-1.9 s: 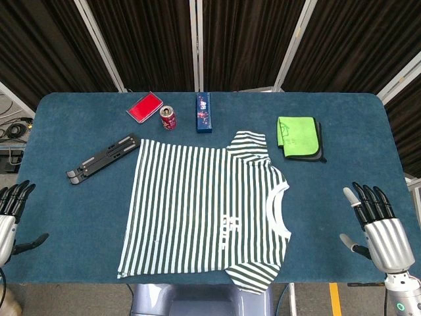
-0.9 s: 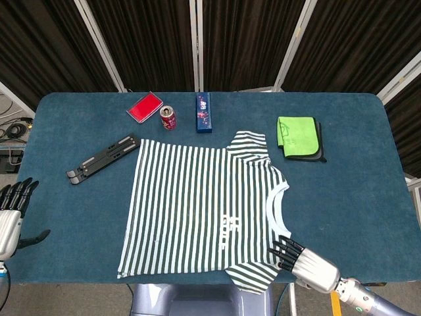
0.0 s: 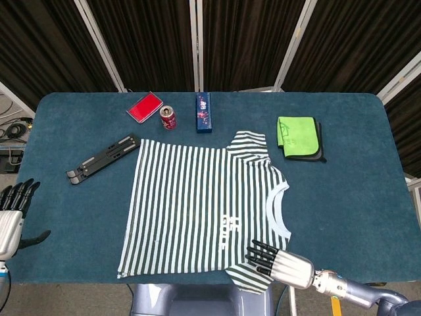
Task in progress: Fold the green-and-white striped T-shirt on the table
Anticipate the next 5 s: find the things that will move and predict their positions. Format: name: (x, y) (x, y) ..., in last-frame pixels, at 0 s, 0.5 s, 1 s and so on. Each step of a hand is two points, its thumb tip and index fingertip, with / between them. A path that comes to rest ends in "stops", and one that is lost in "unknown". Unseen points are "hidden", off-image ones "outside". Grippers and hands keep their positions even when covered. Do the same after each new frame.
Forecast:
left robot hand: (51, 232)/(40, 182) (51, 232)/(41, 182) (53, 232)/(44, 184) (72, 240)/(70, 192) (101, 267)/(107, 240) (116, 280)/(125, 262) (120, 281)/(129, 263) (122, 280)/(131, 262) (123, 277)/(132, 261) (125, 274)/(131, 266) (126, 273)/(130, 268)
right robot hand: (272, 278)/(257, 270) (266, 279)/(252, 271) (264, 275)/(253, 269) (264, 273)/(255, 267) (264, 271)/(255, 264) (263, 269)/(255, 263) (263, 268)/(256, 262) stops

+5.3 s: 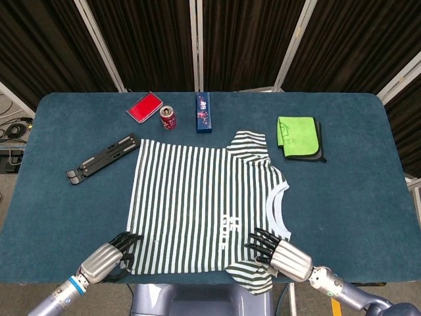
green-and-white striped T-shirt: (207, 209) (207, 209) (210, 211) (208, 225) (207, 234) (207, 237) (207, 232) (206, 221) (205, 210) (206, 203) (206, 200)
left robot hand: (126, 272)/(130, 269) (127, 273)/(130, 270) (126, 285)/(129, 282) (124, 302)/(127, 300) (122, 315)/(126, 312) (124, 314)/(128, 313) (123, 291)/(127, 288) (123, 250)/(127, 246) (126, 215)/(130, 211) (128, 191)/(132, 187) (130, 180)/(133, 176)
right robot hand: (261, 265)/(257, 261) (261, 267)/(257, 263) (261, 278)/(256, 274) (264, 302)/(259, 298) (266, 313)/(262, 309) (267, 313)/(262, 309) (265, 289)/(261, 285) (261, 246)/(257, 241) (256, 206)/(252, 200) (258, 182)/(254, 176) (263, 172)/(259, 166)

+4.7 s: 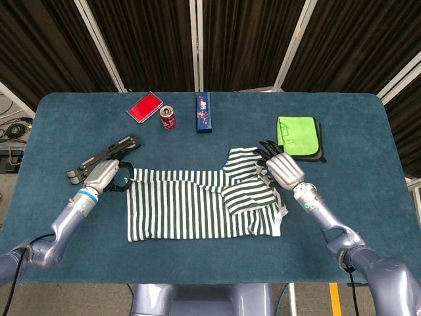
left robot hand: (128, 183)/(132, 179) (131, 177)/(134, 174) (133, 175)/(135, 171) (134, 175)/(135, 156) (130, 170)/(130, 137) (124, 167)/(124, 130) (107, 178)/(106, 136) (74, 197)/(67, 150) (55, 206)/(44, 158) stops
right robot hand: (261, 174)/(257, 168) (264, 171)/(260, 164) (266, 168)/(263, 161) (266, 167)/(264, 160) (269, 170)/(264, 160) (275, 176)/(265, 150) (286, 181)/(270, 145) (286, 174)/(267, 138) (267, 164)/(251, 131) (249, 160)/(240, 136) (241, 159)/(235, 144)

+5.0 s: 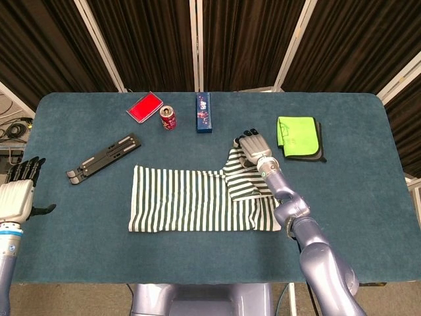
left robot hand: (56, 205)/(45, 159) (57, 205)/(46, 159) (58, 205)/(48, 159) (60, 207)/(51, 160) (63, 209)/(55, 161) (66, 211)/(58, 163) (67, 212)/(60, 164) stops
right robot hand: (241, 159)/(235, 144) (241, 159)/(237, 149) (239, 159)/(235, 150) (235, 159)/(231, 153) (233, 165)/(228, 160) (237, 174)/(232, 168) (243, 182)/(236, 175) (248, 194)/(228, 173) (249, 207)/(225, 181) (248, 213)/(226, 191) (248, 214)/(226, 191)

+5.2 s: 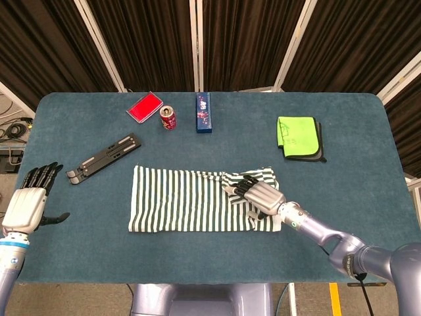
left robot hand: (70, 213)/(62, 165) (70, 215)/(65, 167) (86, 205)/(93, 159) (115, 205)/(131, 181) (128, 206)/(145, 190) (135, 206)/(152, 192) (139, 204)/(154, 192) (143, 201)/(155, 192) (147, 199)/(155, 194) (149, 199)/(154, 195) (141, 198)/(146, 194)
right robot hand: (248, 213)/(226, 189) (258, 213)/(236, 187) (305, 203)/(293, 161) (329, 201)/(335, 156) (336, 201)/(348, 156) (338, 201)/(349, 156) (338, 201)/(350, 156) (338, 201)/(350, 157) stops

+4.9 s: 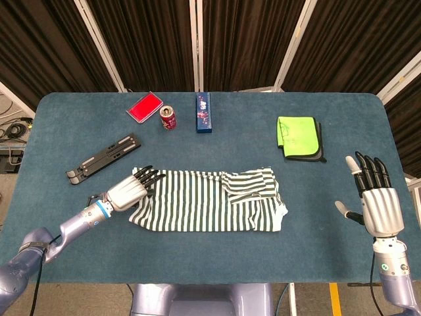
green-and-white striped T-shirt: (207, 200) (187, 201) (147, 203) (126, 204) (149, 202) (157, 202) (163, 201) stops
left robot hand: (147, 198)/(152, 195) (118, 196)/(124, 192) (75, 197)/(82, 194) (57, 196)/(62, 192) (109, 182)/(115, 178) (144, 187)/(150, 184) (173, 193)/(179, 190) (181, 196)/(191, 187) (182, 195)/(203, 165) (166, 191)/(185, 152) (160, 204)/(180, 167)
right robot hand: (336, 202)/(347, 157) (335, 203)/(345, 159) (332, 205)/(340, 161) (331, 206)/(339, 161) (335, 204)/(345, 159) (336, 203)/(347, 158) (337, 203)/(348, 158) (337, 204)/(349, 158) (337, 204)/(349, 159) (338, 205)/(351, 159) (339, 205)/(354, 158)

